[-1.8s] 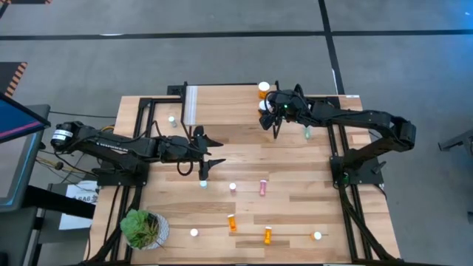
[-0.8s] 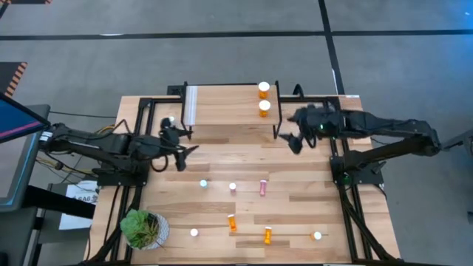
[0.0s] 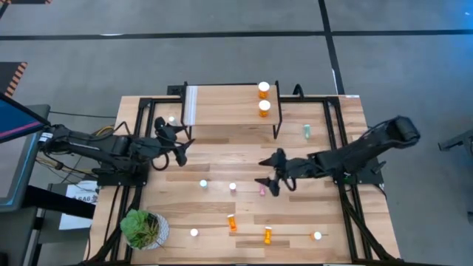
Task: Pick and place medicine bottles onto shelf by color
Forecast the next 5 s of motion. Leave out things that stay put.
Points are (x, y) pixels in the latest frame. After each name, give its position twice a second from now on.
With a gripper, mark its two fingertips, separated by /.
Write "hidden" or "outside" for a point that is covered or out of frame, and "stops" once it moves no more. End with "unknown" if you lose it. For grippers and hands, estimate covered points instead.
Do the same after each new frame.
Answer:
robot's left gripper: (188, 127)/(195, 138) (204, 143)/(207, 157) (219, 159)/(220, 174) (218, 169)/(217, 183) (204, 175)/(203, 188) (206, 178)/(205, 191) (205, 178)/(205, 189) (205, 179)/(205, 188) (203, 178)/(203, 189) (205, 179)/(204, 187) (206, 178)/(206, 183)
robot's right gripper: (253, 180)/(258, 164) (244, 183)/(250, 169) (239, 188)/(242, 175) (258, 183)/(255, 164) (260, 183)/(262, 161) (257, 177)/(261, 156) stops

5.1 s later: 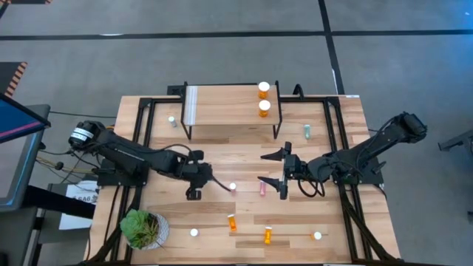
teal medicine bottle with white cap: hidden (226, 129) (235, 109) (240, 97) (241, 93) (242, 90) (240, 88) (241, 91) stops
robot's left gripper: (207, 175)/(207, 180) (224, 134)/(224, 140) (235, 99)/(235, 105) (241, 92)/(241, 96) (242, 89)/(242, 94) (240, 85)/(241, 89) (239, 86)/(240, 90) (239, 86)/(241, 92) (241, 88)/(242, 96) (229, 82)/(231, 91) (196, 89)/(198, 98)
robot's right gripper: (258, 178)/(261, 157) (262, 177)/(265, 157) (261, 170)/(265, 151) (261, 173)/(266, 154) (261, 171)/(266, 152) (261, 171)/(266, 152) (260, 168)/(265, 150) stops

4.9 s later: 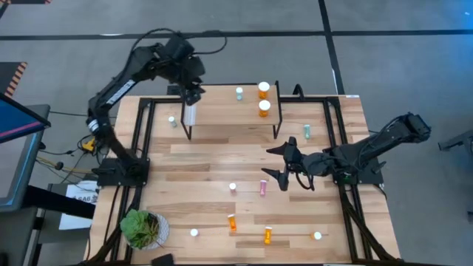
robot's left gripper: (201, 84)/(203, 93) (176, 105)/(180, 113) (166, 111)/(171, 117) (169, 115)/(174, 121) (170, 115)/(175, 120) (169, 112)/(174, 117) (161, 111)/(167, 116) (168, 116)/(173, 121) stops

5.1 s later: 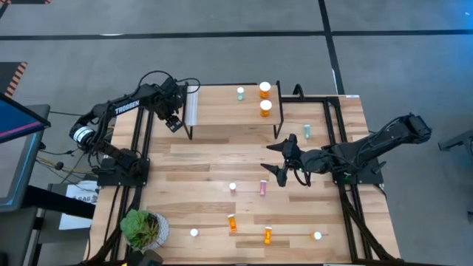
teal medicine bottle with white cap: (240, 94) (240, 94) (241, 94) (245, 94) (248, 95) stops
wooden shelf with black frame: (233, 106) (233, 106) (234, 107) (237, 107) (241, 108) stops
orange medicine bottle with white cap: (265, 109) (265, 109) (266, 109) (270, 109) (274, 109) stops
robot's left gripper: (170, 118)/(175, 124) (169, 119)/(173, 125) (170, 119)/(174, 125) (177, 119)/(180, 126) (176, 115)/(179, 122) (170, 113)/(175, 119) (174, 117)/(177, 123) (180, 116)/(182, 124) (183, 118)/(185, 126) (185, 118)/(186, 127) (186, 121)/(187, 130)

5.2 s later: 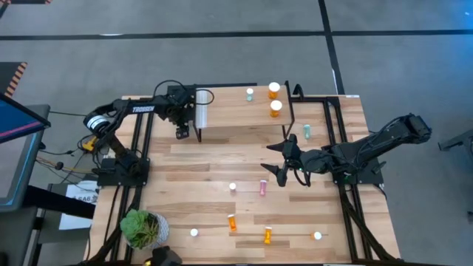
teal medicine bottle with white cap: hidden hidden hidden hidden hidden (177, 113) (193, 122) (200, 142) (208, 159) (213, 169) (209, 175)
robot's left gripper: (185, 122)/(187, 131) (183, 124)/(185, 129) (175, 124)/(177, 126) (173, 124)/(174, 127) (173, 123)/(174, 126) (172, 113)/(174, 116) (197, 121)/(197, 125) (204, 143)/(202, 148) (214, 158)/(212, 163) (216, 167)/(214, 172) (211, 173)/(209, 178)
robot's right gripper: (261, 164)/(267, 147) (261, 164)/(267, 147) (261, 164)/(267, 147) (261, 164)/(267, 147) (261, 164)/(267, 147) (261, 164)/(267, 147) (253, 163)/(259, 145) (241, 162)/(247, 143) (233, 158)/(239, 144) (234, 179)/(227, 162) (224, 192)/(219, 170)

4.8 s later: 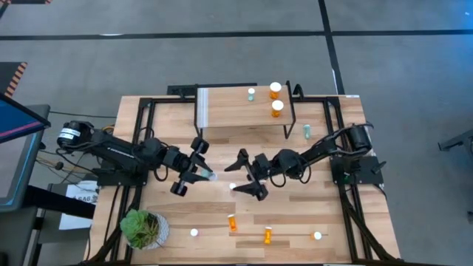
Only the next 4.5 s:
teal medicine bottle with white cap: (208, 175) (209, 175) (209, 177) (210, 173) (209, 171) (205, 166) (206, 166) (206, 167) stops
robot's left gripper: (211, 172)/(209, 178) (212, 172)/(210, 177) (212, 175)/(210, 180) (212, 170)/(211, 176) (211, 167)/(209, 173) (207, 163)/(206, 168) (208, 162)/(207, 168) (208, 163)/(207, 168) (209, 164)/(208, 170) (212, 160)/(209, 173)
robot's right gripper: (233, 189)/(224, 170) (213, 190)/(215, 167) (214, 185)/(217, 165) (215, 184)/(217, 164) (213, 183)/(216, 163) (214, 175)/(217, 157) (213, 175)/(215, 158) (210, 176)/(210, 162) (209, 174)/(210, 166) (208, 175)/(208, 166)

